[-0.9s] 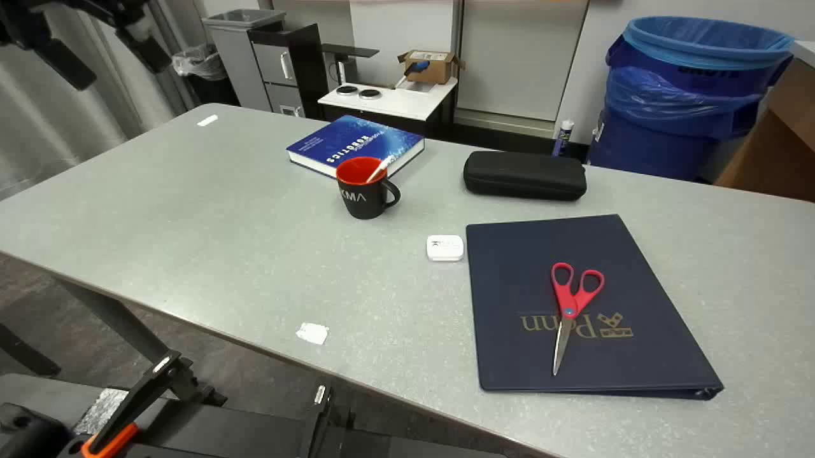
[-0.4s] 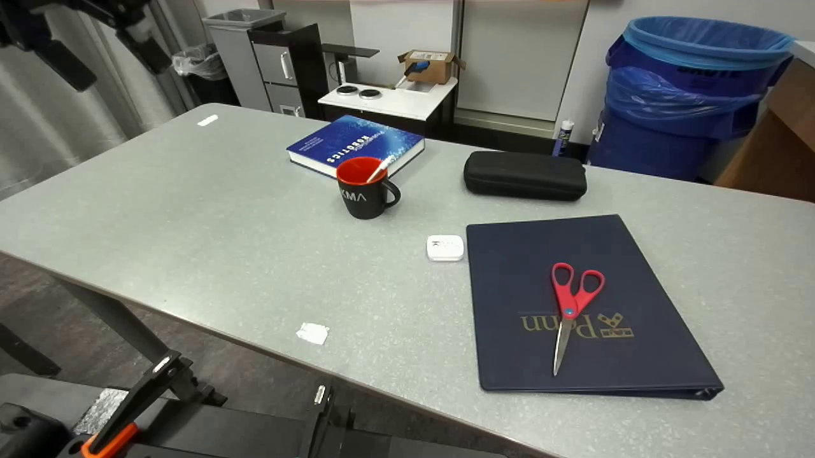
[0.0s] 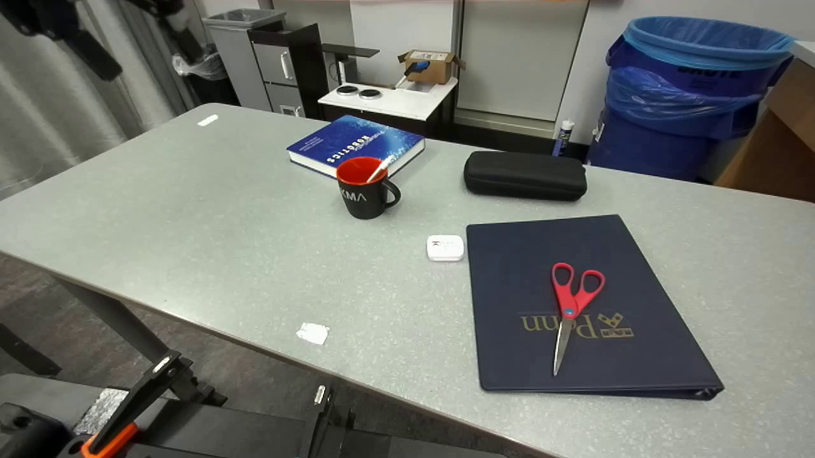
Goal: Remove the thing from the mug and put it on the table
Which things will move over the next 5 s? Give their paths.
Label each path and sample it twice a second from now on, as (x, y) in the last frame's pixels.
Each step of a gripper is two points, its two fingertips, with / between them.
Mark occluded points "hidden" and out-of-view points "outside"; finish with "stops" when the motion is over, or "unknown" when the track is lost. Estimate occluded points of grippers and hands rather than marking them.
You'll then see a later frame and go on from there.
gripper: (194, 59)/(118, 74) (311, 60)/(238, 67) (329, 73)/(259, 77) (380, 101)/(318, 98) (413, 137)/(367, 129) (414, 141)/(371, 132) (411, 152)/(374, 140) (412, 161)/(382, 148) (401, 161)/(374, 149) (395, 162)/(384, 157) (395, 143)/(391, 141)

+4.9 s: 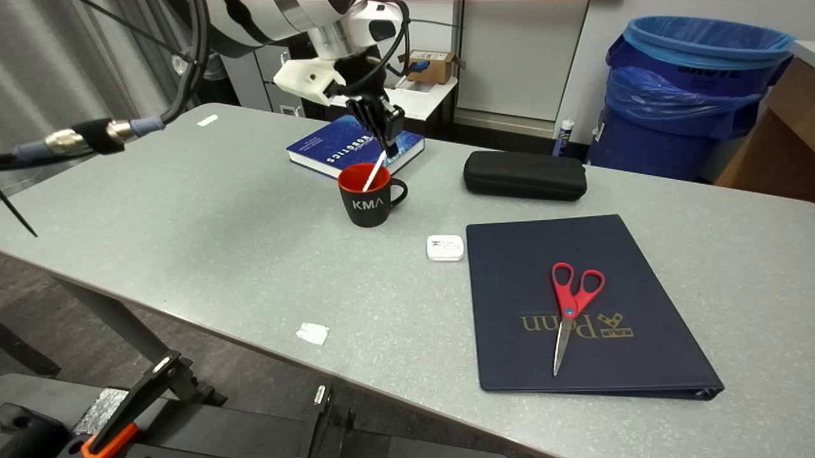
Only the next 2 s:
white pen: (372, 176) (333, 179) (294, 183) (304, 211) (309, 216)
gripper: (393, 154)/(389, 152) (388, 107)/(384, 105) (315, 155)/(311, 153) (328, 186)/(319, 185) (341, 169)/(311, 165)

